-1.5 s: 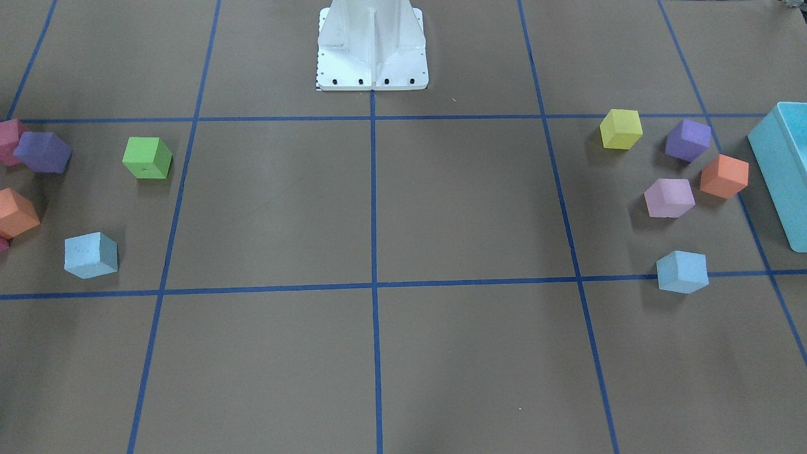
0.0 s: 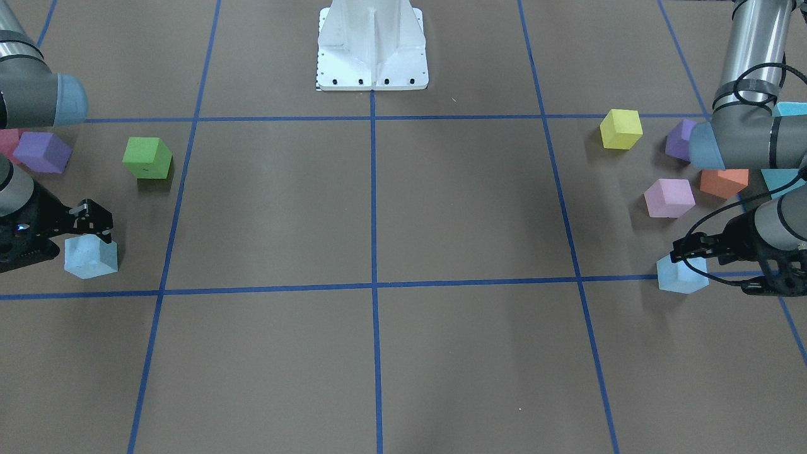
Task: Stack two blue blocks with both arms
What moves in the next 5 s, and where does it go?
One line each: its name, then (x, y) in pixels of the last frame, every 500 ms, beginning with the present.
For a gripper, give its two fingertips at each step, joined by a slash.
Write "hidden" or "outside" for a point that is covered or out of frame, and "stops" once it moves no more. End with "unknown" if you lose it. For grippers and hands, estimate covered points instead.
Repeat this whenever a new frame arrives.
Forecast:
light blue block: (91, 255) (91, 255) (91, 255) (91, 255) (91, 255) (91, 255) (92, 256) (99, 256) (170, 245) (240, 234) (304, 233)
light blue block: (682, 271) (682, 271) (682, 271) (681, 272) (680, 272) (678, 272) (678, 272) (677, 272) (672, 273) (663, 273) (636, 270)
robot's left gripper: (719, 260)/(674, 257) (708, 266)/(664, 262) (713, 272)/(669, 268) (702, 273)/(664, 269) (693, 273)/(665, 270) (692, 273)/(665, 271) (691, 273)/(666, 271) (689, 274)/(664, 272) (691, 274)/(666, 273) (677, 273)/(652, 276) (659, 273)/(635, 279)
robot's right gripper: (109, 240)/(56, 255) (106, 242)/(52, 257) (106, 242)/(52, 257) (105, 242)/(51, 256) (104, 253)/(52, 267) (122, 256)/(72, 269) (118, 256)/(73, 268) (110, 259)/(79, 267) (140, 252)/(108, 261) (261, 232)/(231, 238) (355, 231)/(326, 234)

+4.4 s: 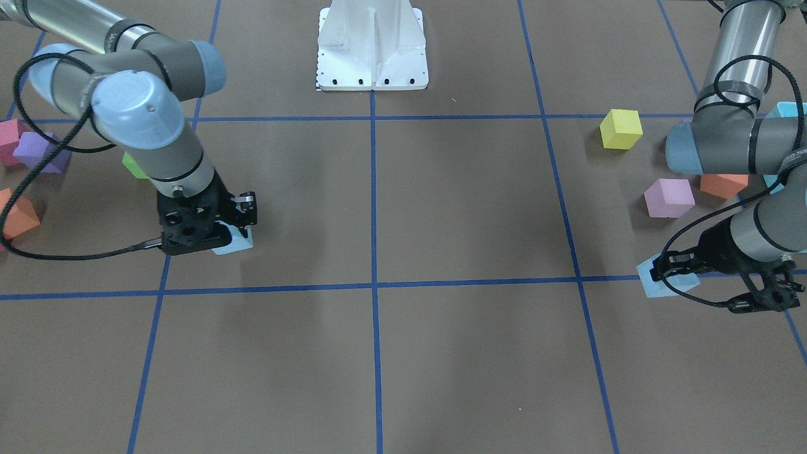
light blue block: (231, 235) (295, 233) (358, 231) (377, 234) (384, 238) stops
light blue block: (667, 274) (640, 270) (613, 267) (585, 260) (557, 253) (503, 245) (446, 237) (393, 229) (389, 225) stops
robot's left gripper: (680, 273)/(655, 275) (663, 274)/(639, 279) (628, 265)/(604, 271) (595, 256)/(573, 264) (567, 249)/(545, 257) (512, 239)/(489, 246) (444, 227)/(418, 231) (405, 225)/(379, 226) (401, 219)/(375, 221) (410, 220)/(375, 222) (422, 214)/(374, 217)
robot's right gripper: (243, 235)/(212, 241) (346, 230)/(317, 233) (381, 234)/(354, 235) (395, 233)/(367, 233) (402, 231)/(357, 231) (375, 240)/(326, 242) (288, 264)/(235, 268) (264, 271)/(210, 276) (260, 272)/(206, 277) (259, 273)/(205, 279) (232, 280)/(176, 285)

